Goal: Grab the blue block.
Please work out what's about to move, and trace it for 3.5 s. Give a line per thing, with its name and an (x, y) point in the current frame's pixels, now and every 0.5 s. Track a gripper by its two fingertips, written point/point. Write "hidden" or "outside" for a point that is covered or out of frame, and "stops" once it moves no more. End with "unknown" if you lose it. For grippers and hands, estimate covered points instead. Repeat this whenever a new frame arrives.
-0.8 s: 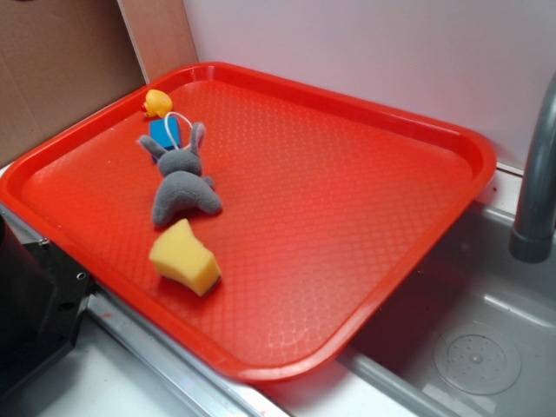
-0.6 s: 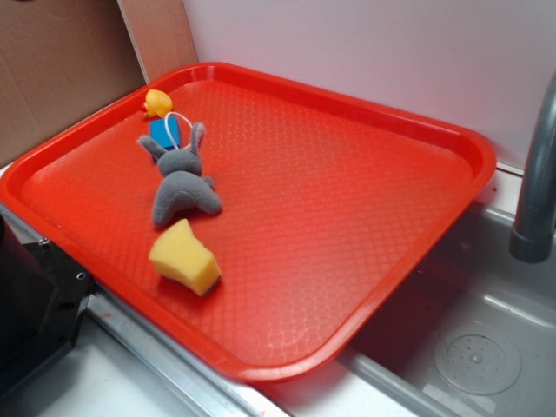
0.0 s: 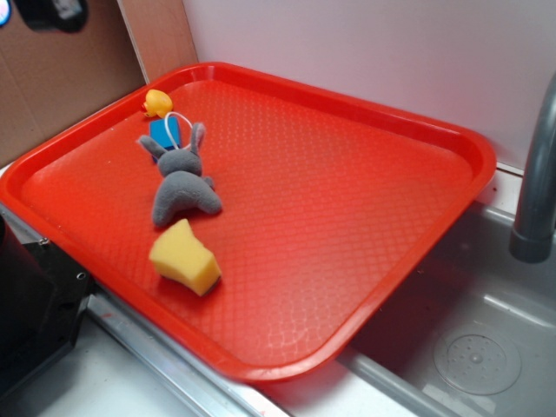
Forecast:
blue block: (166, 140) (166, 140) (166, 140) (166, 140) (164, 140) (160, 140) (159, 108) (141, 79)
robot's right gripper: (2, 22)/(63, 26) (43, 76)/(117, 61) (89, 108)/(153, 89) (124, 134)/(181, 117) (137, 144)/(186, 131) (144, 144)/(183, 134) (154, 106)/(195, 105) (163, 72)/(200, 87)

